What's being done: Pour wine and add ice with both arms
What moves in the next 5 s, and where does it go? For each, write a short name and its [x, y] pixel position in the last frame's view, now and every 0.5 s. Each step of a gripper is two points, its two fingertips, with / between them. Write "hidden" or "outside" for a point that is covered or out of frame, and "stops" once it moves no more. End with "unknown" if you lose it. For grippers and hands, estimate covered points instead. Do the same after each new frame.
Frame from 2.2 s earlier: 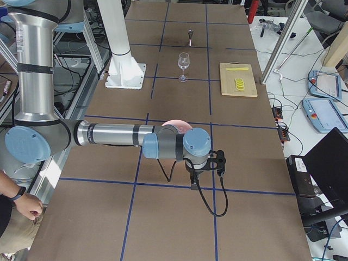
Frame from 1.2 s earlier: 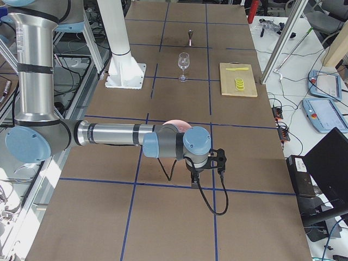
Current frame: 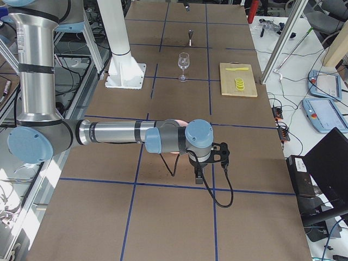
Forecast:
robot's left gripper: [188, 7]/[188, 11] [182, 17]/[183, 20] [181, 23]/[181, 26] [183, 29]/[183, 34] [187, 32]/[187, 39] [188, 35]/[189, 41] [189, 37]/[189, 43] stops
robot's right gripper: [199, 159]/[199, 179] [199, 158]/[199, 178] [199, 157]/[200, 177] [201, 153]/[201, 173] [201, 151]/[200, 171] [201, 149]/[199, 169] stops

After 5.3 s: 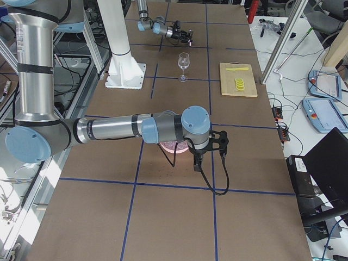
steel jigger: [190, 38] [193, 34] [195, 30] [197, 26] [197, 27] [197, 28] [197, 30] [193, 34] [190, 38] [188, 40] [187, 41]
robot's left gripper: [191, 38]/[191, 41] [193, 36]/[193, 38] [197, 30]/[197, 31] [199, 27]/[199, 28] [201, 26]/[201, 28] [201, 28]/[201, 30] [198, 33]/[197, 35] [193, 39]/[192, 41] [191, 43]/[190, 45] stops
robot's right gripper: [200, 147]/[199, 166] [200, 146]/[199, 166] [199, 143]/[198, 163] [196, 133]/[195, 151] [195, 128]/[194, 145] [193, 123]/[191, 139] [186, 120]/[186, 135] [181, 121]/[181, 135] stops

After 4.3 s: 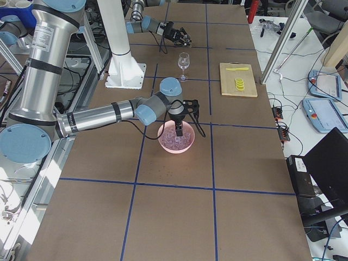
steel jigger: [188, 40] [187, 40] [187, 41] [186, 40] [186, 39] [186, 38] [186, 37] [188, 35] [191, 32] [195, 29] [197, 27]
robot's left gripper: [191, 42]/[190, 45] [191, 42]/[190, 45] [190, 42]/[189, 45] [191, 40]/[190, 43] [190, 38]/[189, 40] [188, 38]/[187, 41] [188, 37]/[187, 40] [192, 33]/[191, 36] [198, 28]/[197, 31] [199, 28]/[199, 31] [201, 27]/[200, 30]
robot's right gripper: [180, 120]/[181, 135] [180, 120]/[181, 134] [180, 120]/[181, 135] [180, 120]/[180, 135] [180, 120]/[180, 135] [180, 121]/[180, 135] [180, 120]/[180, 135] [181, 121]/[181, 135] [180, 125]/[180, 139] [176, 128]/[177, 141] [174, 132]/[176, 144]

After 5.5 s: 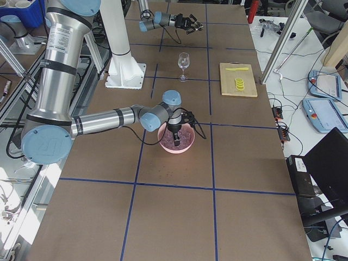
steel jigger: [198, 26] [197, 25] [197, 23] [196, 23] [196, 25] [195, 28] [195, 31] [194, 34] [192, 36] stops
clear ice cube: [180, 143] [182, 138] [183, 132] [186, 125] [189, 116] [193, 107] [196, 94] [198, 88] [200, 82] stops
robot's left gripper: [201, 26]/[200, 29] [201, 25]/[201, 27] [201, 23]/[200, 26] [199, 23]/[198, 26] [198, 25]/[197, 28] [197, 30]/[196, 32] [196, 32]/[196, 34] [196, 34]/[196, 35] [194, 37]/[194, 38] stops
robot's right gripper: [174, 136]/[176, 145] [175, 139]/[176, 142] [177, 134]/[178, 137] [181, 126]/[182, 129] [186, 116]/[187, 120] [190, 105]/[190, 109] [193, 93]/[193, 97] [195, 87]/[195, 91] [197, 82]/[196, 86] stops

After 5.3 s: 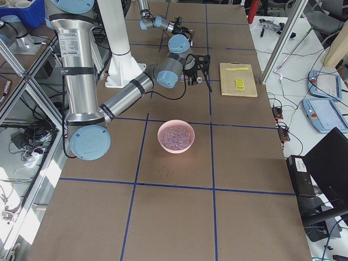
clear ice cube: [200, 80] [198, 71] [197, 62] [194, 56] [189, 53] [185, 51] [184, 53] [184, 57] [184, 61] [184, 64] hidden
robot's left gripper: [191, 35]/[191, 41] [187, 35]/[185, 41] [181, 36]/[178, 42] [177, 35]/[174, 40] [178, 30]/[175, 35] [181, 22]/[178, 27] [185, 18]/[182, 23] [189, 12]/[186, 18] [199, 4]/[195, 11] [207, 3]/[203, 10] [210, 2]/[207, 8]
robot's right gripper: [196, 79]/[196, 83] [197, 75]/[196, 80] [195, 64]/[195, 68] [188, 50]/[188, 54] [184, 50]/[184, 53] [183, 50]/[182, 54] [181, 51]/[180, 54] [181, 47]/[180, 57] [182, 46]/[181, 58] [193, 54]/[193, 66] [200, 77]/[202, 89]

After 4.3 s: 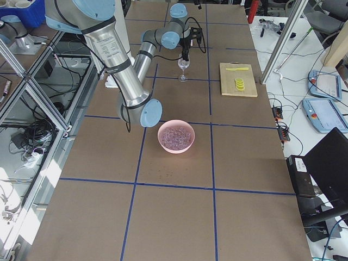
robot's left gripper: [204, 3]/[200, 10] [208, 4]/[205, 10] outside/[209, 4] outside outside outside/[193, 0] outside outside stops
robot's right gripper: [189, 49]/[187, 61] [197, 65]/[198, 77] [203, 94]/[207, 106] [203, 121]/[208, 134] [198, 145]/[203, 162] [196, 153]/[200, 172] [193, 157]/[196, 176] [191, 159]/[193, 178] [189, 161]/[190, 181] [187, 166]/[187, 186] [188, 166]/[187, 186]

